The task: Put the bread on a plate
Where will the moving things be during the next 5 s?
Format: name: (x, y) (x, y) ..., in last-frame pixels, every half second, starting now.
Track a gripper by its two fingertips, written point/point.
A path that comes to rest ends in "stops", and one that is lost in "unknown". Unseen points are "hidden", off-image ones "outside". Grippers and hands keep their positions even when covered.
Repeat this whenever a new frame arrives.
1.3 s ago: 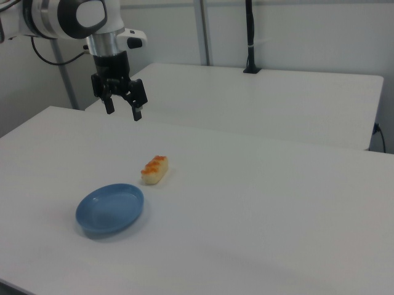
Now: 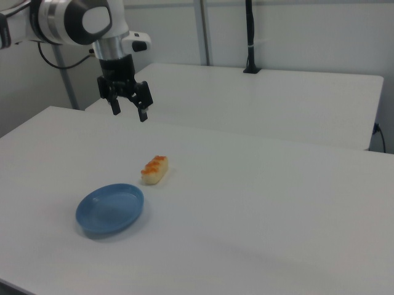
toasted bread roll: (155, 170) (155, 170) (155, 170) (155, 170) (153, 167) (148, 159) (133, 173) (116, 191) (109, 201) (111, 204) (111, 204)
gripper: (145, 120)/(120, 114) (154, 135)/(130, 130) (159, 155)/(136, 153) (166, 166)/(143, 163) (166, 172)/(153, 171) (162, 159)/(150, 157) (133, 180)/(120, 177) (117, 199)/(104, 196) (122, 206)/(105, 203) (128, 187)/(106, 182) (129, 136)/(107, 133)

